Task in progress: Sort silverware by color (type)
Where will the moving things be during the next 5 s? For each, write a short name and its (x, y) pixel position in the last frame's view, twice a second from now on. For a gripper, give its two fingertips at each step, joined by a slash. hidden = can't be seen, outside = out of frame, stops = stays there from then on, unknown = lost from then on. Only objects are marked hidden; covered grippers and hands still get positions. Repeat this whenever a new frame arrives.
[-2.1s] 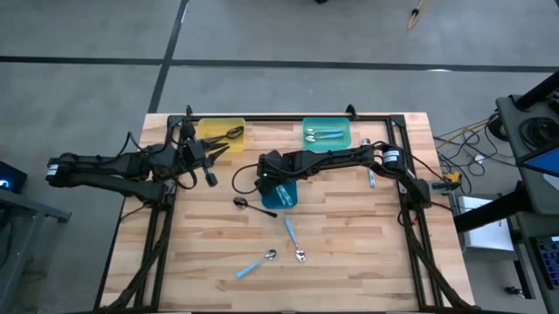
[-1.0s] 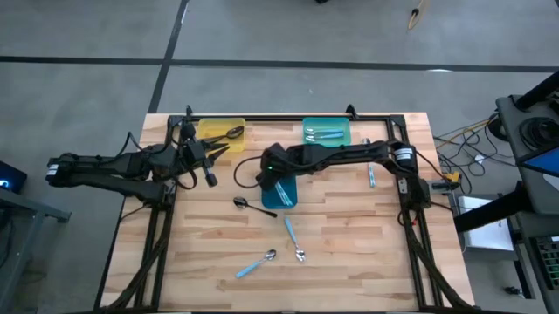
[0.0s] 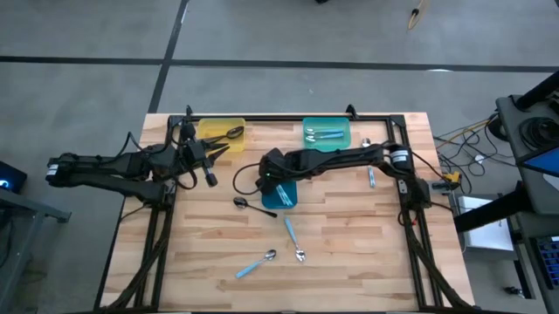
robot's left gripper: (228, 145)/(229, 146) (229, 145)/(229, 146) (229, 145)/(230, 146) (231, 148)/(232, 149) (241, 157)/(242, 157) (239, 137)/(240, 138) (244, 138)/(245, 139) (249, 179)/(249, 180) (251, 188)/(252, 196) (251, 195)/(252, 203) (252, 205)/(253, 213)
robot's right gripper: (270, 176)/(275, 172) (271, 177)/(276, 173) (272, 177)/(276, 174) (285, 174)/(286, 171) (315, 161)/(316, 160) (338, 144)/(339, 143) stops

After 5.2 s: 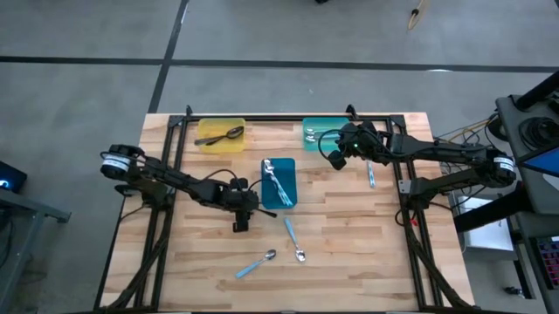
black spoon: (253, 207) (253, 210) (250, 212) (247, 215) (245, 215) (243, 212) (245, 205) (247, 198) (248, 195) stops
robot's left gripper: (252, 207)/(252, 215) (249, 212)/(249, 213) (243, 213)/(243, 213) (239, 214)/(239, 214) (239, 214)/(239, 214) (237, 209)/(237, 209) (239, 206)/(239, 206) (241, 195)/(241, 195) (242, 193)/(242, 193) (243, 190)/(243, 191) (239, 181)/(240, 189)
robot's right gripper: (336, 141)/(337, 140) (336, 141)/(337, 140) (335, 143)/(336, 142) (309, 151)/(309, 150) (280, 172)/(280, 171) (267, 199)/(266, 197) (261, 208)/(259, 199) (260, 203)/(258, 194) (259, 199)/(258, 195) stops

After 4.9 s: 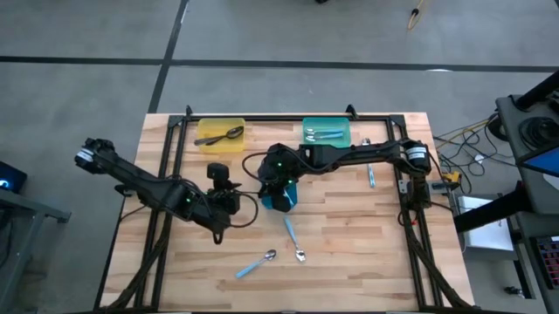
black spoon: (247, 193) (245, 185) (258, 158) (259, 157) (261, 155) (262, 154) (264, 141) (267, 140) (267, 140) (269, 143) (271, 145)
robot's left gripper: (241, 184)/(241, 191) (230, 168)/(232, 177) (229, 161)/(233, 170) (230, 167)/(233, 176) (238, 173)/(241, 182) (240, 174)/(243, 183) (239, 171)/(241, 180) (242, 150)/(247, 158) (265, 139)/(269, 147) (273, 140)/(276, 144) (274, 141)/(274, 141)
robot's right gripper: (259, 196)/(259, 196) (258, 190)/(257, 189) (266, 167)/(266, 167) (266, 161)/(266, 161) (266, 158)/(266, 158) (265, 157)/(265, 157) (265, 151)/(265, 151) (274, 143)/(275, 143) stops

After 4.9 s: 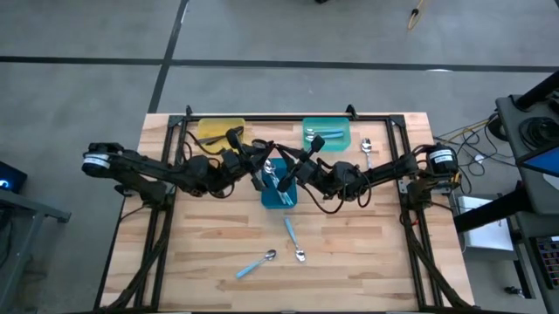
black spoon: (272, 146) (270, 140) (240, 125) (219, 130) (210, 131) (205, 130) (202, 133) (197, 136) (193, 137) (203, 131) (211, 126)
robot's left gripper: (274, 141)/(274, 141) (271, 137)/(271, 137) (252, 122)/(253, 122) (237, 108)/(237, 108) (227, 117)/(227, 117) (220, 116)/(220, 116) (208, 130)/(208, 130) (201, 137)/(201, 137) (197, 137)/(197, 137) (207, 131)/(207, 131) (215, 126)/(215, 126)
robot's right gripper: (277, 145)/(277, 145) (276, 146)/(280, 141) (284, 136)/(289, 132) (281, 133)/(285, 129) (278, 134)/(280, 131) (280, 132)/(282, 129) (297, 130)/(298, 127) (298, 133)/(299, 130) stops

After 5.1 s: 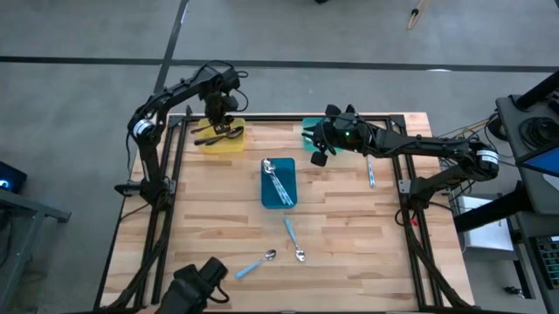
black spoon: (212, 126) (215, 130) (216, 131) (216, 131) (217, 131) (222, 133) stops
robot's left gripper: (215, 127)/(215, 127) (217, 132)/(217, 132) (219, 133)/(219, 133) (219, 133)/(219, 133) (220, 132)/(220, 132) (221, 131)/(221, 132) (227, 129)/(229, 131) (258, 132)/(259, 135) (260, 179)/(260, 183) (256, 196)/(256, 199) (262, 196)/(262, 199)
robot's right gripper: (302, 133)/(303, 130) (304, 132)/(305, 129) (304, 132)/(305, 129) (304, 132)/(305, 129) (304, 132)/(305, 129) (304, 132)/(305, 129) (304, 132)/(305, 129) (303, 133)/(305, 130) (298, 149)/(299, 147) (295, 168)/(296, 165) (318, 183)/(319, 181)

